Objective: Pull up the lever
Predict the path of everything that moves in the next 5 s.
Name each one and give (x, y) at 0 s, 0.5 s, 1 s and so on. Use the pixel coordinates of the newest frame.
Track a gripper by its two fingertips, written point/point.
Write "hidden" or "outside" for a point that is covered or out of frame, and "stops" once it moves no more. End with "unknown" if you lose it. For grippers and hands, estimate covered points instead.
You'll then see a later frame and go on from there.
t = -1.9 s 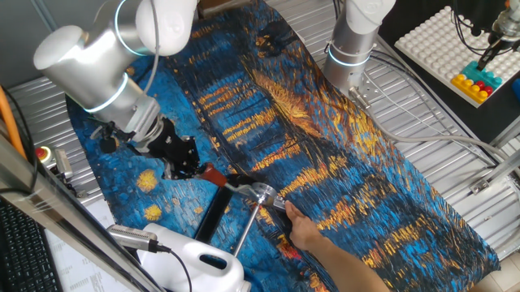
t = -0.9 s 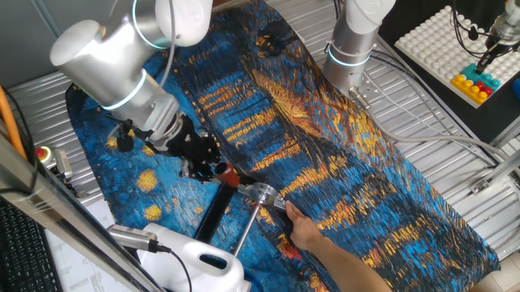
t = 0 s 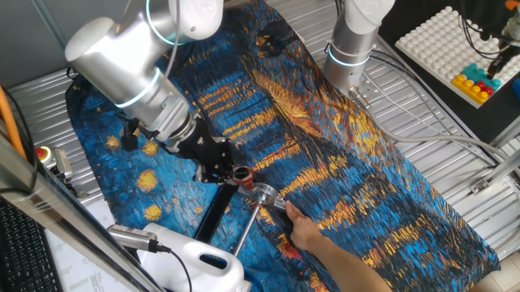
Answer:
metal lever with wooden handle: (245, 181) (247, 181) (247, 181) (247, 181) (250, 182) (263, 187) (269, 190) (275, 193) (281, 195) (286, 197) (289, 199)
gripper: (235, 182)/(235, 182) (237, 181)/(236, 183) (237, 181)/(236, 182) (236, 182)/(236, 182) (244, 178)/(241, 184) (254, 184)/(254, 184) (261, 190)/(261, 190) (266, 187)/(263, 193) (271, 193)/(271, 193) (273, 196)/(273, 196) (280, 193)/(277, 200)

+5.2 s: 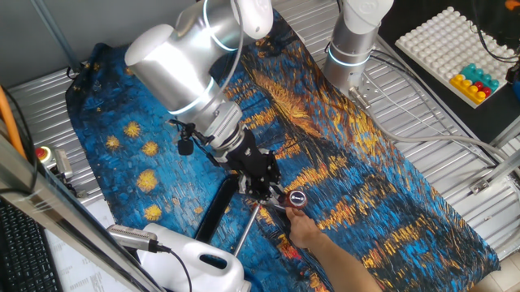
blue toy brick: (518, 88) (518, 88) (518, 88) (518, 88) (518, 87) (516, 82) (511, 77) (501, 70) (490, 66) (483, 66) (481, 66)
gripper: (281, 194)/(277, 201) (281, 194)/(277, 201) (281, 193)/(278, 200) (282, 200)/(281, 203) (289, 204)/(289, 204) (290, 204)/(290, 204) (291, 205)/(291, 205) (282, 197)/(282, 197) (262, 177)/(262, 177) (246, 160)/(246, 160) (239, 154)/(239, 154)

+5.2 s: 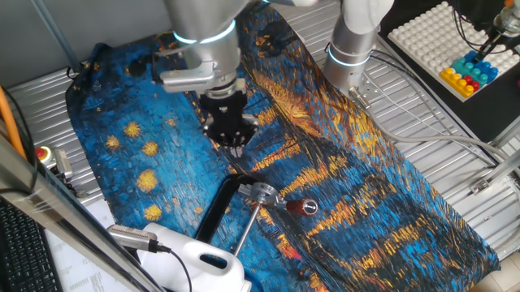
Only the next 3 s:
gripper: (237, 153)/(237, 153) (229, 148)/(229, 148) (219, 130)/(219, 130) (215, 120)/(215, 120) (213, 117)/(213, 117) (204, 103)/(204, 103) (202, 100)/(202, 100)

